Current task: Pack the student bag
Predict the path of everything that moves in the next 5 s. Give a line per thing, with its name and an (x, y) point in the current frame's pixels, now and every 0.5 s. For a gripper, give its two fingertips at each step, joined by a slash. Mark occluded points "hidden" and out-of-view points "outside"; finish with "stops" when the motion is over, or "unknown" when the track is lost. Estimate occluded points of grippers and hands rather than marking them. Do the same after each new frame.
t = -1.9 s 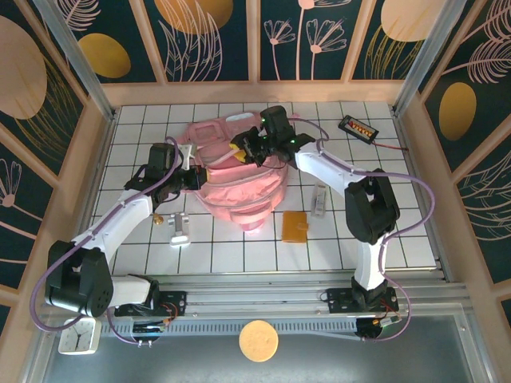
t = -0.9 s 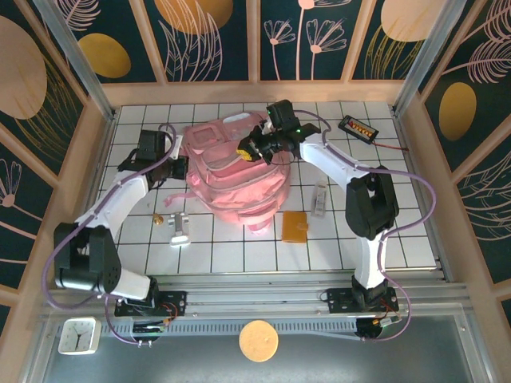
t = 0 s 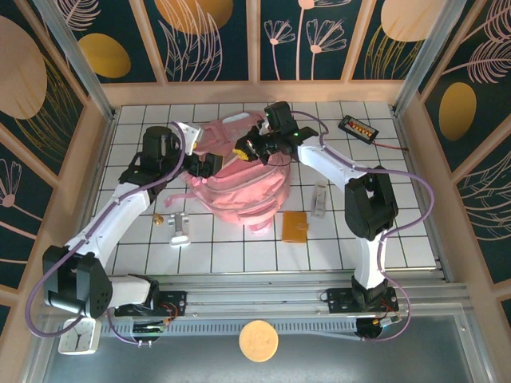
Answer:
robot's left gripper: (196, 145)/(220, 156) (211, 152)/(233, 169) (215, 158)/(236, 175) (212, 156)/(235, 173) (210, 143)/(232, 158) (215, 147)/(230, 158) (223, 152)/(229, 156) (226, 154)/(227, 155) stops
robot's right gripper: (233, 152)/(235, 153) (232, 149)/(233, 150) (230, 145)/(231, 147) (230, 146)/(231, 147) (230, 147)/(231, 148) (230, 147)/(231, 148) (230, 146)/(231, 148) (230, 146)/(232, 148) (235, 138)/(253, 155) (275, 126)/(298, 139) (295, 172)/(321, 183)

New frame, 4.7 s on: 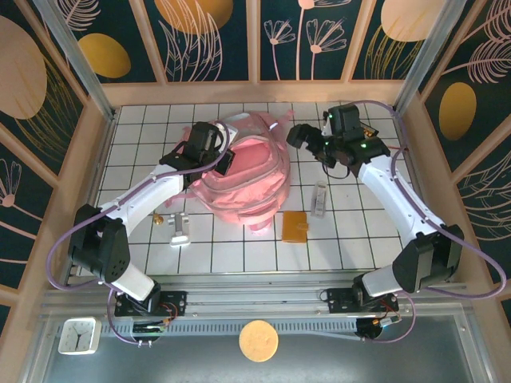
clear plastic case: (319, 199) (319, 199) (319, 199) (319, 199) (320, 200) (320, 199) (315, 194) (308, 184) hidden hidden hidden
robot's left gripper: (227, 152)/(228, 152) (229, 152)/(230, 153) (230, 155)/(231, 155) (230, 155)/(231, 156) (230, 156)/(231, 157) (231, 157)/(232, 157) (232, 158)/(233, 158) (234, 159)/(235, 159) (237, 157)/(238, 157) (241, 153)/(242, 153) (241, 152)/(242, 152)
robot's right gripper: (291, 139)/(313, 153) (291, 188)/(318, 196) (300, 200)/(324, 209) (309, 203)/(329, 210) (312, 205)/(327, 210) (312, 204)/(325, 209) (307, 195)/(320, 200) (301, 188)/(313, 194) (286, 169)/(297, 176) (257, 157)/(265, 165) (245, 153)/(256, 168)

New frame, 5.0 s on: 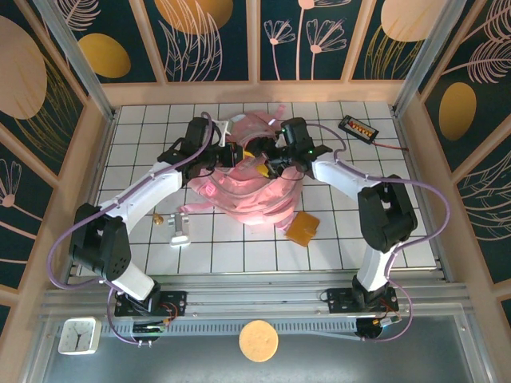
small orange notebook: (303, 228) (303, 228) (303, 228) (300, 227) (296, 225) (293, 222) (290, 218) (292, 220) (304, 217) (291, 194) (262, 163)
robot's left gripper: (241, 152)/(242, 152) (241, 154)/(242, 154) (242, 157)/(243, 157) (243, 162)/(244, 162) (244, 166)/(245, 166) (244, 166)/(245, 166) (244, 166)/(245, 166) (244, 167)/(245, 167) (244, 166)/(245, 166) (242, 158)/(243, 158) (242, 155)/(243, 155)
robot's right gripper: (245, 153)/(256, 168) (252, 152)/(265, 166) (299, 212)/(318, 228) (302, 230)/(315, 244) (301, 231)/(314, 243) (290, 212)/(301, 221) (287, 207)/(297, 215) (293, 213)/(298, 217) (306, 219)/(308, 221) (299, 162)/(300, 164) (265, 157)/(267, 159)

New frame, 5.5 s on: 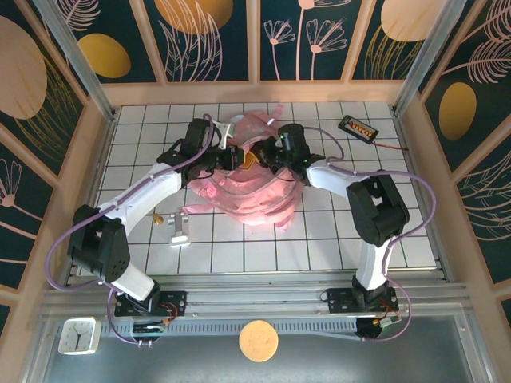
small orange notebook: (251, 157) (251, 161) (254, 165) (255, 167) (255, 171) (255, 174) (257, 173) (258, 171) hidden hidden hidden
robot's left gripper: (242, 155)/(243, 155) (242, 152)/(243, 152) (243, 152)/(244, 152) (234, 155)/(248, 155) (209, 180)/(217, 172) (211, 181)/(217, 172) (206, 183)/(212, 173) (213, 174)/(215, 171) (227, 177)/(227, 177) (228, 181)/(228, 180) (229, 181)/(229, 181)
robot's right gripper: (250, 151)/(251, 153) (249, 149)/(260, 161) (260, 150)/(272, 163) (282, 174)/(295, 188) (276, 175)/(290, 188) (283, 175)/(295, 188) (283, 176)/(296, 189) (273, 177)/(287, 188) (246, 186)/(261, 193) (246, 195)/(259, 200) (252, 195)/(263, 201)

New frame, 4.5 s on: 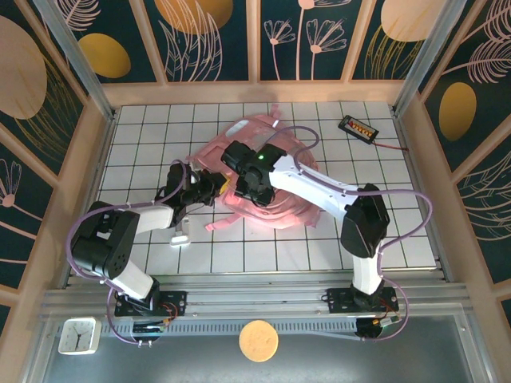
robot's left gripper: (228, 181)/(228, 180) (229, 181)/(229, 181) (229, 181)/(229, 181) (229, 182)/(229, 181) (229, 182)/(229, 181) (229, 182)/(229, 181) (230, 181)/(230, 180) (236, 183)/(237, 183) stops
robot's right gripper: (246, 195)/(259, 200) (252, 195)/(263, 201) (245, 190)/(256, 196) (247, 194)/(259, 200) (270, 204)/(281, 210) (273, 187)/(283, 196) (284, 170)/(285, 170) (288, 157)/(297, 166) (259, 190)/(271, 199) (263, 186)/(273, 194) (263, 189)/(267, 191)

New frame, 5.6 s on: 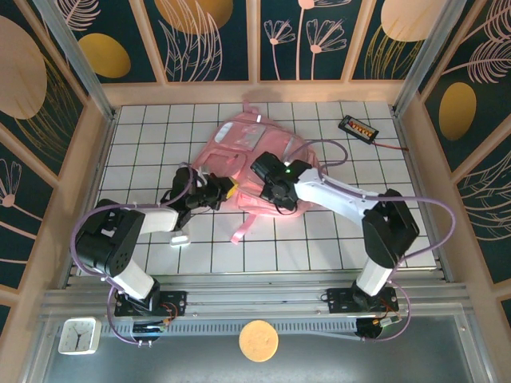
pink backpack: (256, 166) (251, 164) (248, 164) (248, 164) (248, 164) (246, 164) (242, 165) (242, 166) stops
robot's left gripper: (236, 185)/(236, 184) (219, 177)/(219, 177) (215, 173)/(215, 173) (215, 174)/(216, 173) (215, 174)/(216, 173) (210, 167)/(211, 164) (196, 171)/(203, 159) (200, 183)/(202, 172) (207, 186)/(208, 176) (210, 181)/(210, 180) (203, 177)/(203, 176)
robot's right gripper: (278, 199)/(278, 199) (296, 181)/(296, 182) (262, 181)/(282, 181) (255, 203)/(269, 199) (266, 200)/(270, 199) (259, 196)/(259, 196) (231, 197)/(231, 197) (224, 193)/(224, 193) (221, 189)/(222, 189) (222, 188)/(222, 188) (241, 192)/(241, 192)

